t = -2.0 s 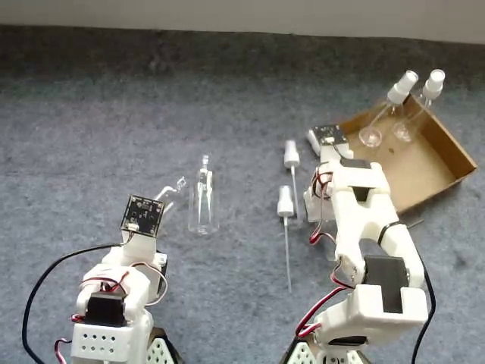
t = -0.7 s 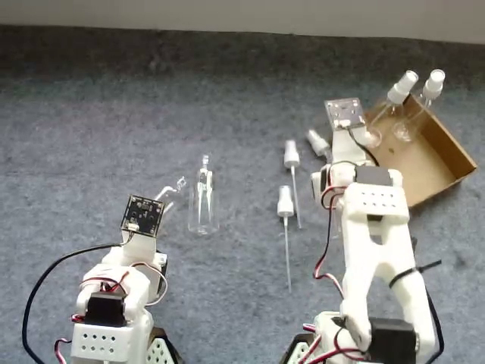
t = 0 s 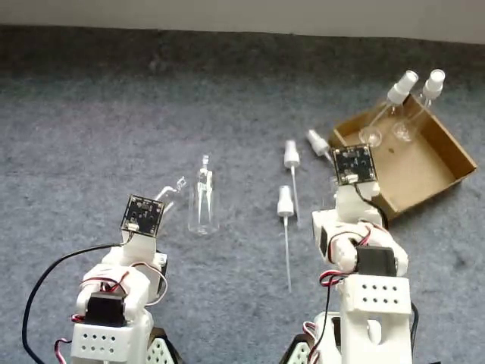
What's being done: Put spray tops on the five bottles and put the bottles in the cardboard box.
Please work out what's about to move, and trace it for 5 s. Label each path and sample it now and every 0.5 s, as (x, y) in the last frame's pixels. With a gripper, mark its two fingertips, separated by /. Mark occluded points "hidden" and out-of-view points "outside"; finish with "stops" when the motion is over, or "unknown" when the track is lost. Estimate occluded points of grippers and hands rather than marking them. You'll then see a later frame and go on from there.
clear plastic bottle: (343, 206) (339, 208) (338, 209) (337, 209) (338, 209) (341, 208) (350, 208) (358, 209) stops
white spray top with tube: (286, 227) (286, 227) (286, 227) (286, 227) (286, 227) (286, 227) (286, 227) (285, 228) (281, 229) (268, 230) (259, 231)
left gripper: (150, 244)/(159, 246) (150, 243)/(159, 246) (141, 233)/(151, 236) (139, 225)/(149, 228) (161, 212)/(171, 215) (198, 199)/(211, 204) (236, 194)/(260, 203) (260, 195)/(291, 207) (257, 199)/(288, 212) (243, 197)/(273, 209) (239, 200)/(263, 212)
right gripper: (324, 203)/(358, 202) (320, 205)/(356, 204) (318, 211)/(355, 210) (318, 204)/(356, 204) (319, 198)/(357, 199) (322, 196)/(360, 197) (330, 197)/(368, 199) (339, 198)/(377, 202) stops

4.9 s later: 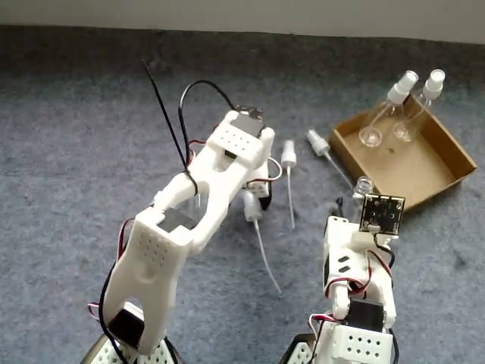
clear plastic bottle: (358, 209) (358, 209) (358, 209) (358, 209) (341, 207) (308, 196) (307, 193) stops
white spray top with tube: (259, 231) (259, 231) (246, 232) (243, 233) (252, 205) (230, 180) (254, 144) (277, 108) (297, 85) (303, 114) (309, 143)
left gripper: (239, 199)/(263, 211) (238, 204)/(262, 218) (237, 209)/(252, 219) (237, 210)/(250, 219) (256, 176)/(270, 183) (231, 146)/(246, 150) (248, 114)/(270, 121) (265, 82)/(293, 93) (281, 63)/(313, 76) (289, 95)/(318, 109) (298, 128)/(323, 142)
right gripper: (339, 198)/(377, 202) (339, 198)/(377, 202) (339, 198)/(377, 202) (339, 198)/(377, 202) (321, 196)/(359, 197) (287, 183)/(323, 174) (286, 178)/(323, 173) (284, 174)/(322, 172) (283, 170)/(322, 172) (283, 173)/(322, 175) (283, 175)/(323, 177)

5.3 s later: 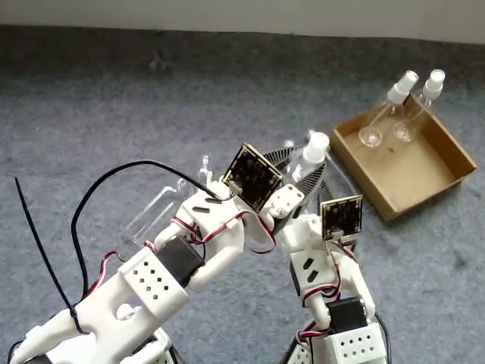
clear plastic bottle: (304, 193) (303, 191) (302, 190) (303, 193) (304, 193) (307, 193) (318, 192) (324, 193) (349, 196) (365, 180) (325, 176)
white spray top with tube: (313, 160) (307, 168) (306, 171) (307, 175) (308, 176) (311, 175) (321, 170) (327, 170) (355, 173) (374, 159) (330, 152)
left gripper: (303, 147)/(326, 162) (296, 157)/(318, 172) (295, 160)/(317, 175) (296, 164)/(318, 179) (295, 165)/(318, 181) (282, 164)/(313, 185) (254, 167)/(286, 187) (209, 177)/(241, 192) (197, 184)/(210, 189) (199, 193)/(211, 197) (211, 197)/(226, 205)
right gripper: (283, 177)/(323, 179) (282, 175)/(320, 174) (282, 174)/(319, 174) (283, 175)/(321, 176) (283, 175)/(321, 176) (285, 176)/(324, 175) (295, 174)/(334, 172) (302, 172)/(340, 173) (329, 177)/(368, 178) (343, 158)/(388, 166) (298, 158)/(345, 159)

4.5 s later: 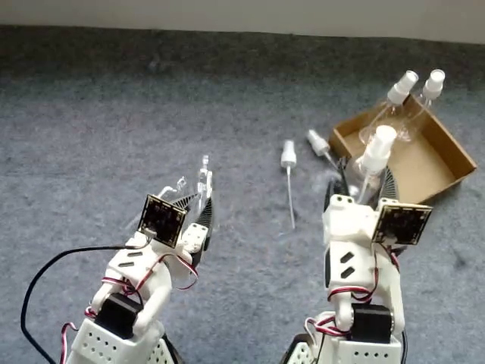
clear plastic bottle: (365, 180) (325, 176) (284, 171) (243, 167) (236, 172) (321, 150) (390, 148) (431, 147) (434, 145) (439, 145) (441, 144)
white spray top with tube: (374, 159) (330, 152) (286, 144) (242, 136) (243, 162) (329, 136) (402, 132) (447, 129) (449, 127) (453, 123) (455, 121)
left gripper: (199, 193)/(211, 197) (211, 197)/(226, 205) (224, 200)/(241, 212) (236, 203)/(255, 220) (220, 191)/(239, 203) (240, 199)/(249, 204) (240, 199)/(249, 204) (237, 197)/(247, 202) (230, 193)/(241, 198) stops
right gripper: (343, 158)/(388, 166) (298, 158)/(345, 159) (253, 157)/(302, 153) (208, 157)/(258, 146) (200, 158)/(238, 139) (286, 147)/(320, 135) (364, 141)/(398, 141) (412, 137)/(447, 145) (416, 135)/(449, 147) (419, 134)/(452, 147) (420, 134)/(453, 147)

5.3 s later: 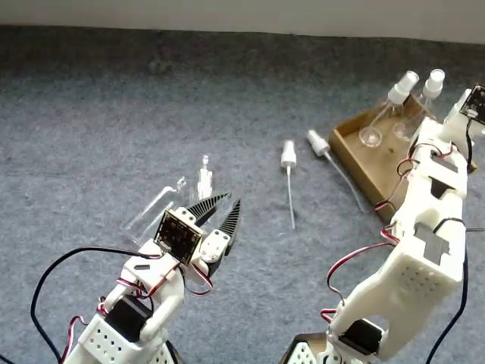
left gripper: (230, 193)/(241, 198) (230, 193)/(241, 198) (230, 193)/(241, 198) (230, 194)/(240, 199) (230, 195)/(240, 200) (208, 185)/(220, 190) (194, 179)/(208, 183) (190, 177)/(204, 180) (168, 172)/(180, 174) (145, 166)/(158, 167) (136, 163)/(149, 164)
right gripper: (420, 134)/(453, 147) (419, 136)/(454, 149) (419, 138)/(455, 152) (417, 139)/(457, 154) (421, 135)/(464, 150) (425, 131)/(468, 145) (419, 131)/(462, 144) (384, 125)/(427, 134) (316, 137)/(360, 135) (256, 155)/(298, 146) (215, 171)/(256, 158)

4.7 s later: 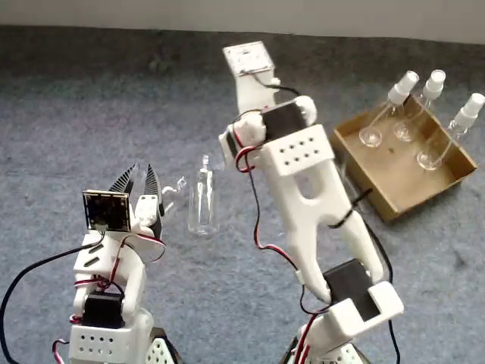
clear plastic bottle: (204, 199) (204, 199) (204, 199) (205, 200) (205, 200) (205, 199) (218, 198) (208, 198) (203, 198) (205, 198) (212, 206)
left gripper: (136, 163)/(149, 164) (136, 163)/(149, 164) (136, 163)/(149, 164) (136, 163)/(149, 164) (136, 163)/(149, 164) (136, 163)/(149, 164) (136, 163)/(149, 164) (136, 163)/(149, 164) (130, 163)/(143, 164) (114, 160)/(126, 159) (114, 160)/(126, 159)
right gripper: (229, 164)/(270, 152) (203, 178)/(244, 164) (215, 182)/(255, 170) (233, 184)/(273, 174) (226, 172)/(267, 162) (189, 196)/(225, 180) (211, 190)/(249, 177) (236, 180)/(276, 169) (206, 186)/(243, 173) (189, 204)/(224, 190) (198, 214)/(230, 200)

